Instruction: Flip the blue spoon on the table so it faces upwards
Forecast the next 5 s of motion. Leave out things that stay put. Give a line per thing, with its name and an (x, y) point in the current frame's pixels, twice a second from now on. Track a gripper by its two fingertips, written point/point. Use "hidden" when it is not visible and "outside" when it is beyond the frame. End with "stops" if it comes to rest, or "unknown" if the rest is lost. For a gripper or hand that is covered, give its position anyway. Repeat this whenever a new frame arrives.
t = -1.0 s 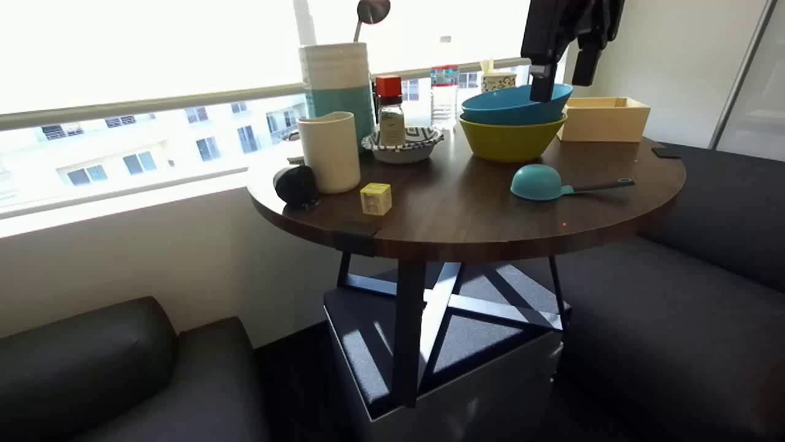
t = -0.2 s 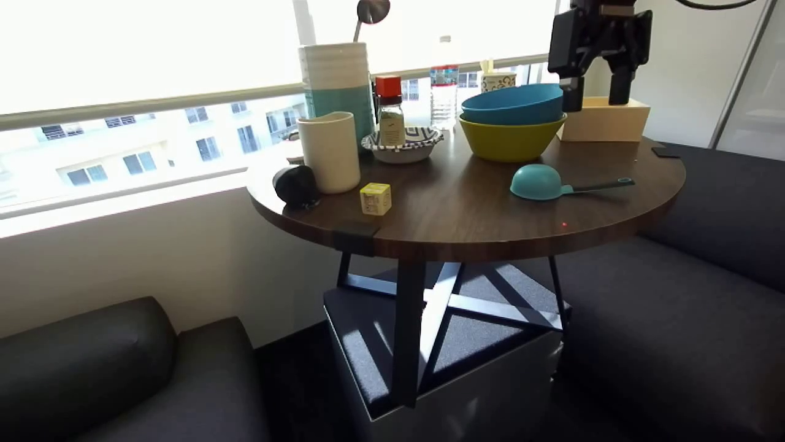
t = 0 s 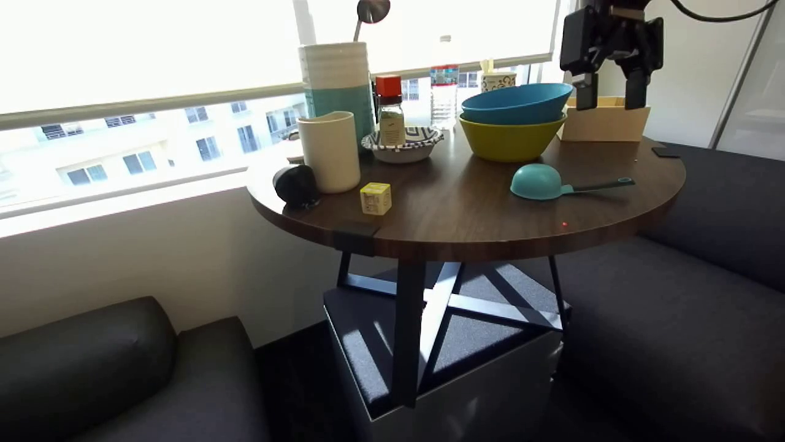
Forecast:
blue measuring spoon with dark handle: (561, 184) (561, 184) (561, 184) (561, 184) (561, 184) (561, 184) (560, 184) (558, 184) (556, 184) (566, 173) (565, 166)
gripper: (634, 110)/(589, 112) (636, 132)/(596, 117) (628, 146)/(598, 123) (617, 166)/(594, 146) (616, 179)/(595, 161) (621, 186)/(600, 169) (631, 190)/(612, 171) (632, 194)/(617, 180) (629, 197)/(623, 191) stops

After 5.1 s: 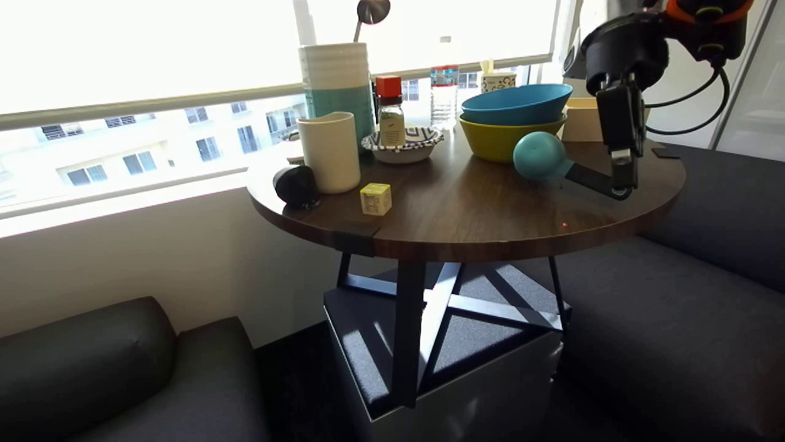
blue measuring spoon with dark handle: (564, 165) (557, 143) (540, 144) (527, 149) (527, 154) (527, 155) (523, 167) (517, 179) stops
gripper: (626, 191)/(625, 190) (623, 170)/(623, 170) (592, 171)/(591, 173) (573, 168)/(573, 170) (576, 174)/(575, 177) (576, 174)/(575, 177) (576, 175)/(575, 179) (580, 177)/(578, 190) (579, 154)/(567, 183) (582, 127)/(558, 150) (587, 99)/(555, 105)

